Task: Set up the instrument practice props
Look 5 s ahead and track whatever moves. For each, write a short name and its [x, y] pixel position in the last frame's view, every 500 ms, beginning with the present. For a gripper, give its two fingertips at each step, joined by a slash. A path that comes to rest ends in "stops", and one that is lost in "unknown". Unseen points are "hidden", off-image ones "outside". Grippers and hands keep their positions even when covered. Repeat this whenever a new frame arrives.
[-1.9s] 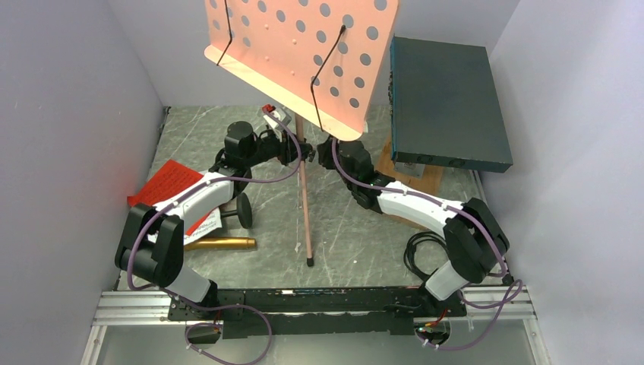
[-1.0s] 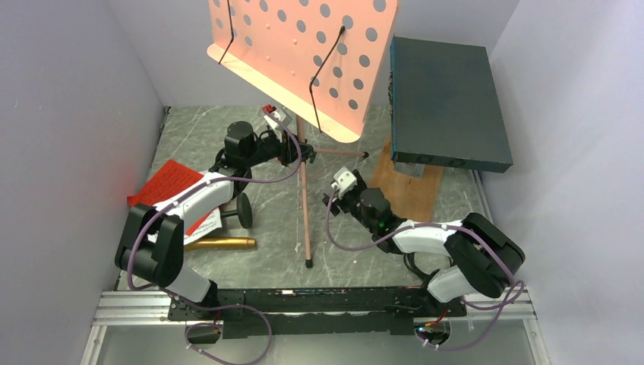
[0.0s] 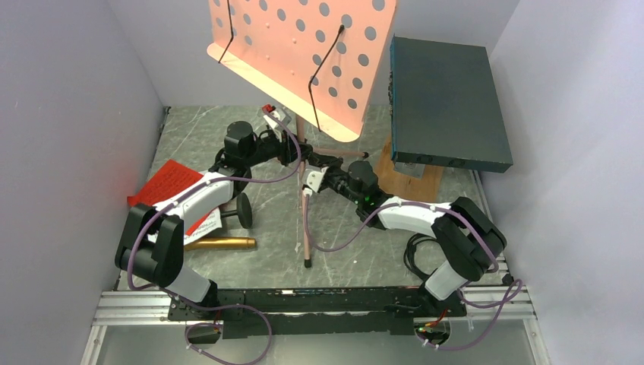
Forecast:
robot's right gripper: [308, 159]/[309, 154] [307, 156]/[309, 154] [307, 155]/[310, 155] [308, 156]/[318, 155] [312, 157]/[322, 156] [315, 158]/[315, 158] [317, 157]/[334, 157] [320, 186]/[329, 164] [317, 171]/[319, 154] [312, 161]/[312, 156] [309, 158]/[310, 156]

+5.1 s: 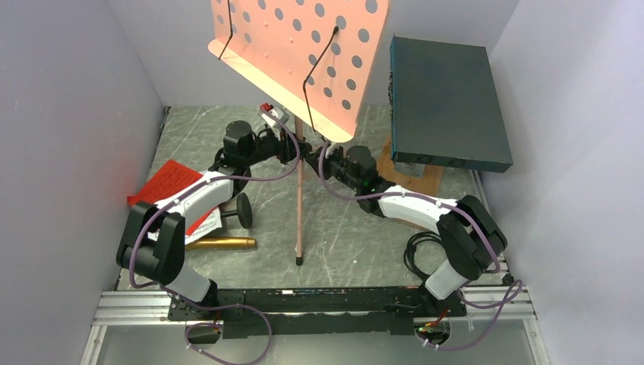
pink music stand: [301, 72] [306, 74] [306, 73] [307, 69] [316, 69] [329, 72] [344, 72] stops
robot's left gripper: [307, 141]/[310, 144] [309, 143]/[312, 146] [309, 142]/[312, 145] [307, 140]/[310, 143] [316, 144]/[320, 146] [318, 147]/[329, 153] [295, 165]/[318, 170] [234, 206]/[263, 201] [199, 204]/[228, 194] [208, 207]/[230, 202] [213, 199]/[223, 199]
robot's right gripper: [307, 158]/[309, 157] [309, 168]/[326, 159] [297, 197]/[315, 189] [316, 194]/[317, 194] [328, 197]/[329, 197] [337, 201]/[338, 200] [344, 200]/[346, 199] [342, 205]/[358, 198] [345, 202]/[365, 194] [350, 205]/[370, 195] [350, 206]/[370, 196]

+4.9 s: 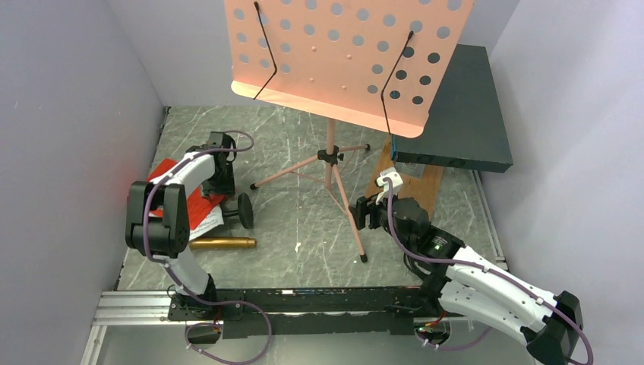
red sheet music: [179, 194] [174, 193] [187, 171] [230, 205] [257, 233] [262, 241] [268, 234] [292, 212] [313, 198] [318, 218] [326, 223]
white sheet music: [186, 209] [191, 210] [198, 202] stops
robot's left gripper: [210, 200]/[225, 198] [212, 184]/[212, 184] [201, 159]/[201, 159] [251, 177]/[251, 177] [301, 234]/[301, 234] [302, 243]/[302, 243] [301, 220]/[301, 220] [303, 172]/[303, 172] [319, 181]/[319, 181] [321, 219]/[321, 219] [327, 231]/[327, 231]
robot's right gripper: [350, 206]/[370, 196] [350, 208]/[370, 198] [342, 213]/[361, 201] [335, 202]/[356, 194] [338, 205]/[358, 200] [333, 209]/[354, 203] [331, 211]/[350, 203] [313, 230]/[329, 211] [330, 204]/[353, 194] [341, 172]/[368, 174] [336, 178]/[362, 179]

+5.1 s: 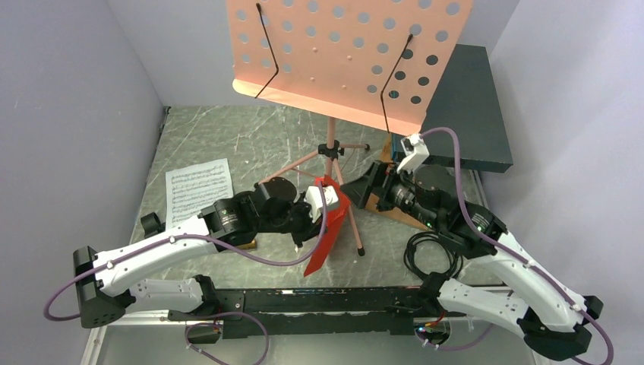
red sheet music: [328, 224] [326, 223] [326, 223] [327, 224] [330, 223] [334, 219] [346, 210] [354, 205] [343, 201] [333, 196] [318, 208]
robot's left gripper: [327, 230]/[327, 230] [324, 228]/[324, 228] [325, 232]/[325, 232] [327, 238]/[327, 238] [328, 244]/[328, 244] [322, 230]/[328, 263] [288, 203]/[312, 208] [317, 206]/[327, 204] [340, 202]/[337, 199] [328, 195]/[328, 195] [307, 197]/[307, 197]
robot's right gripper: [342, 186]/[367, 185] [360, 193]/[381, 200] [343, 207]/[360, 217] [329, 220]/[344, 228] [334, 220]/[342, 223] [349, 223]/[349, 223] [363, 210]/[363, 210] [364, 216]/[364, 216] [376, 225]/[376, 225] [367, 234]/[367, 229] [343, 236]/[355, 209]

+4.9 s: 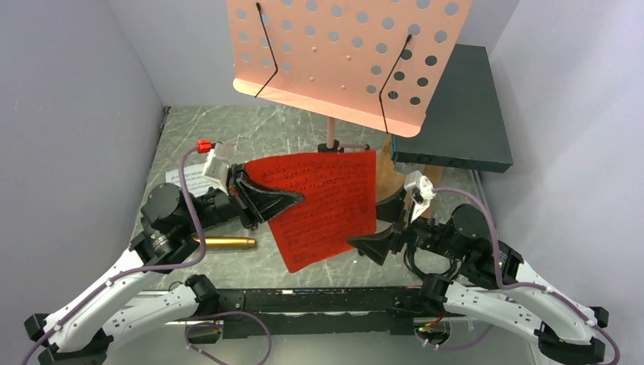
red sheet music: [318, 207] [322, 218] [319, 214] [334, 183] [351, 94] [330, 68] [325, 55] [321, 48] [318, 46] [308, 42] [295, 41]
robot's left gripper: [304, 194]/[304, 194] [313, 211]/[313, 211] [306, 208]/[306, 208] [298, 166]/[314, 189] [249, 119]/[284, 128] [241, 72]/[278, 73] [260, 59]/[280, 60] [271, 56]/[277, 56] stops
robot's right gripper: [346, 237]/[358, 210] [334, 226]/[340, 204] [332, 227]/[333, 211] [341, 187]/[341, 187] [357, 110]/[357, 110] [340, 67]/[340, 67] [346, 44]/[346, 44] [335, 43]/[335, 43] [332, 40]/[332, 40] [323, 37]/[323, 37] [293, 37]/[293, 37]

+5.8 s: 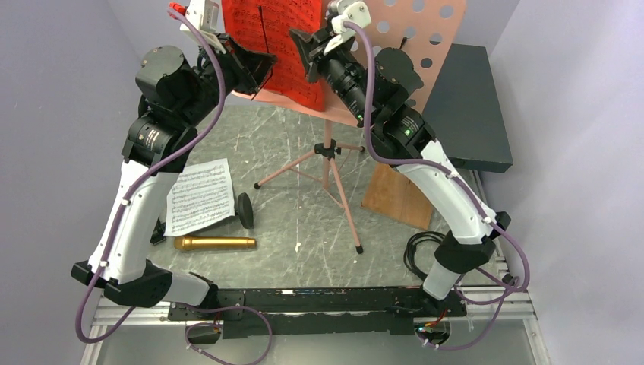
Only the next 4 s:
robot's left gripper: [274, 55]/[274, 55] [261, 56]/[271, 57] [227, 102]/[255, 107] [223, 213]/[252, 208] [210, 217]/[237, 201] [221, 241]/[225, 211] [222, 243]/[222, 218] [210, 232]/[212, 203] [214, 220]/[214, 213]
robot's right gripper: [291, 29]/[291, 29] [286, 31]/[291, 28] [307, 66]/[335, 47] [284, 238]/[291, 208] [291, 248]/[300, 222] [297, 246]/[307, 221] [303, 248]/[314, 223] stops

